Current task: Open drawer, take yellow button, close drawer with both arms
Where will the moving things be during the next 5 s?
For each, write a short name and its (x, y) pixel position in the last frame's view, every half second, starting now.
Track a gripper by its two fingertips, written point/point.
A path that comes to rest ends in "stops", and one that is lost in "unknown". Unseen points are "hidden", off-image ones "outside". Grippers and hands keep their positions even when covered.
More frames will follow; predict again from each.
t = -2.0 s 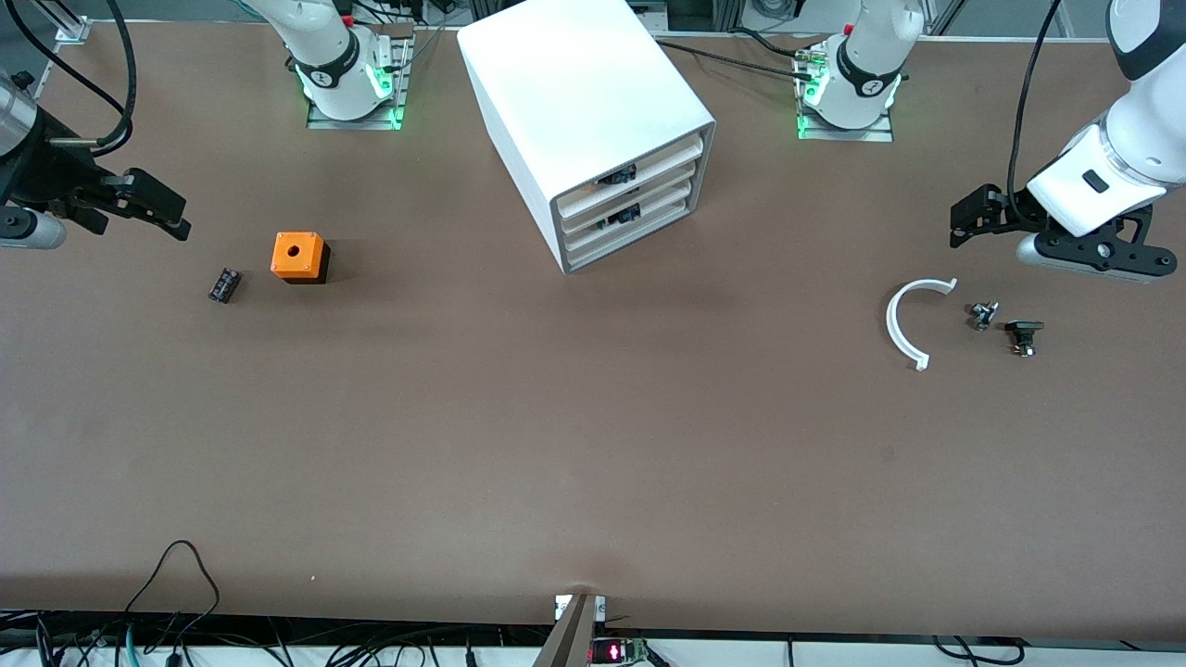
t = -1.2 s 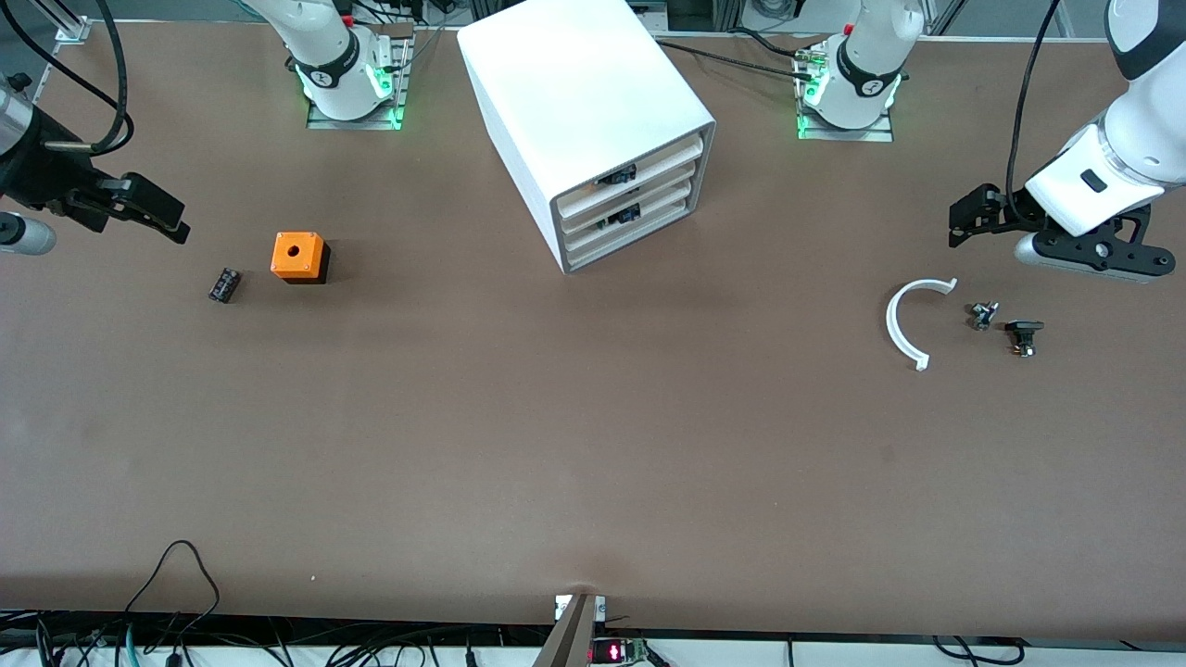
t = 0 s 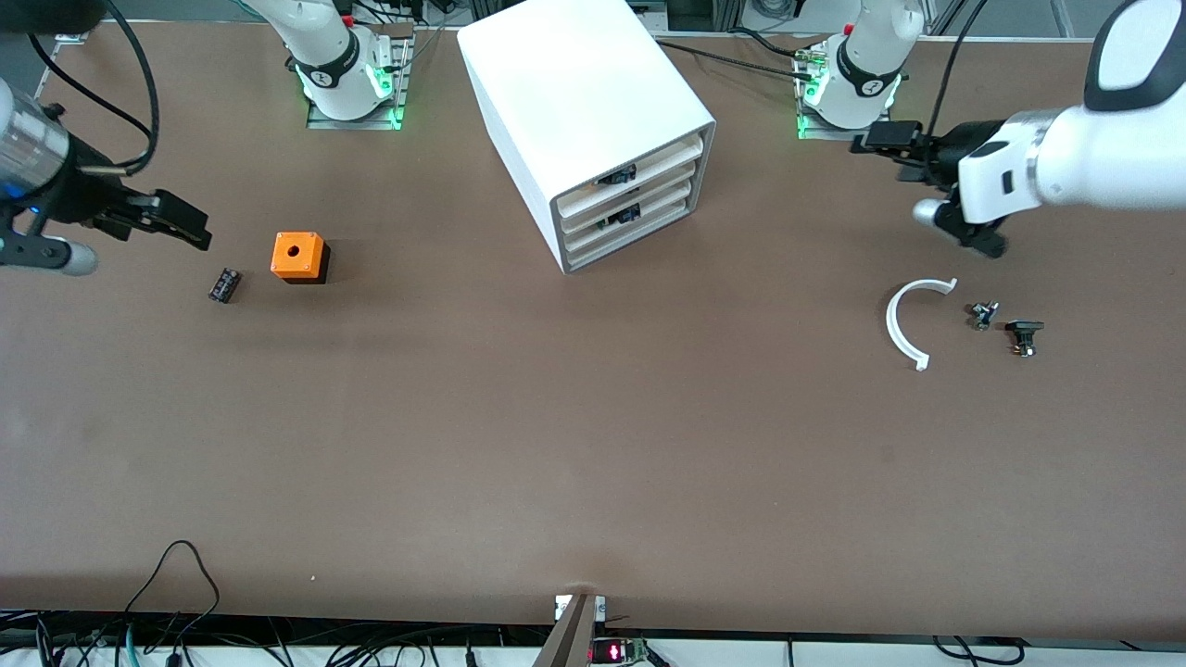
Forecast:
white drawer: (604, 135) (604, 135) (604, 135) (604, 135) (607, 139) (611, 146) (615, 153) (642, 192) (656, 212) stops
yellow button with black body: (613, 178) (613, 178) (613, 178) (613, 178) (616, 181) (620, 187) (624, 192) (654, 234) (669, 255) stops
robot's left gripper: (856, 146)/(900, 173) (788, 155)/(802, 193) (717, 161)/(723, 192) (680, 165)/(681, 185) (664, 157)/(666, 174) (660, 159)/(661, 165) (673, 175)/(674, 180) (705, 222)/(706, 228) (725, 241)/(725, 251) (753, 224)/(760, 255) (815, 212)/(840, 247)
robot's right gripper: (130, 234)/(203, 243) (170, 256)/(239, 264) (214, 279)/(280, 291) (260, 294)/(324, 308) (308, 292)/(370, 312) (365, 287)/(422, 317) (429, 293)/(481, 329) (495, 282)/(540, 323) (576, 248)/(614, 292) (640, 238)/(672, 282) (660, 238)/(689, 281)

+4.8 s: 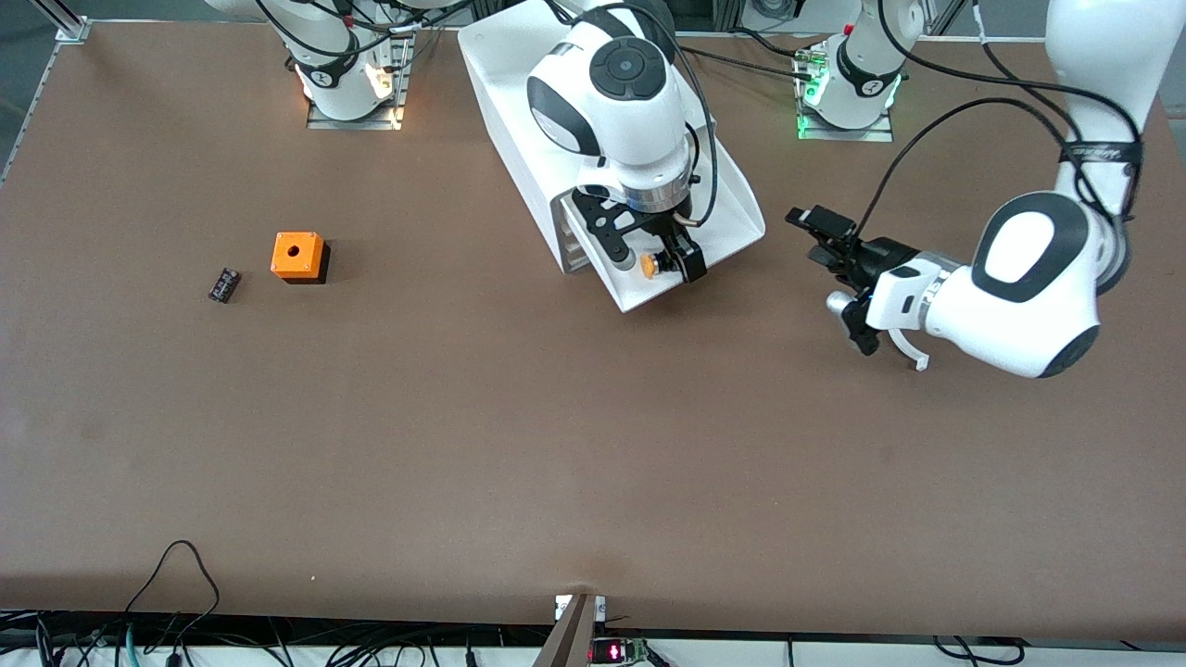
white drawer: (658, 215) (658, 215) (658, 215) (658, 215) (658, 215) (658, 215) (658, 215) (658, 215) (649, 203) (626, 169) (616, 153)
yellow button with black body: (671, 258) (671, 259) (656, 263) (638, 268) (559, 299) (435, 348) (363, 378) (310, 401) (277, 413) stops
robot's left gripper: (787, 215)/(806, 249) (868, 223)/(909, 259) (931, 250)/(990, 283) (946, 302)/(1012, 330) (950, 306)/(1019, 326) (930, 296)/(1000, 305) (812, 308)/(875, 303) (720, 306)/(771, 288) (675, 280)/(724, 262) (652, 246)/(702, 232) (630, 212)/(680, 198)
robot's right gripper: (657, 234)/(688, 278) (661, 246)/(686, 283) (668, 255)/(682, 275) (659, 250)/(674, 271) (559, 286)/(581, 305) (424, 340)/(450, 352) (302, 381)/(330, 386) (265, 406)/(290, 407) stops

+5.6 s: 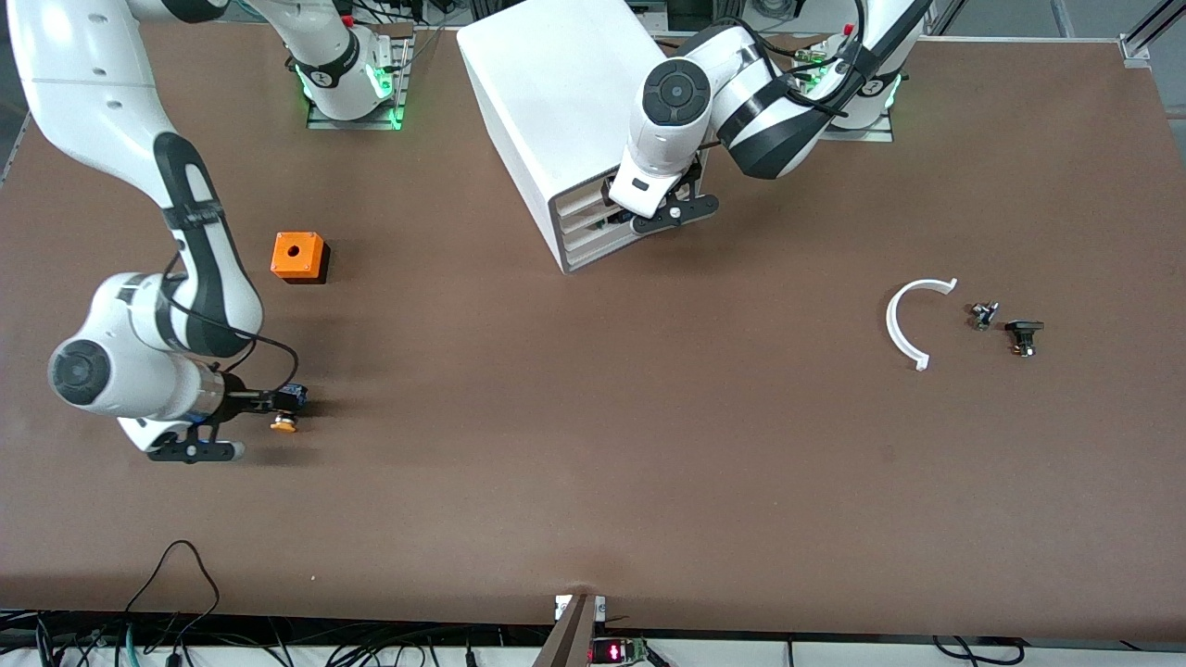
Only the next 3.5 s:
robot's left gripper: (622, 201)/(672, 187) (622, 196)/(672, 182) (658, 218)/(714, 204) (782, 252)/(850, 252) (897, 264)/(973, 274) (940, 256)/(1017, 265) (921, 239)/(996, 248) (946, 238)/(1021, 246)
robot's right gripper: (241, 406)/(290, 407) (173, 398)/(232, 399) (112, 332)/(181, 335) (98, 264)/(171, 269) (99, 228)/(173, 233) (113, 228)/(185, 233) (95, 249)/(170, 256) (94, 252)/(170, 258)

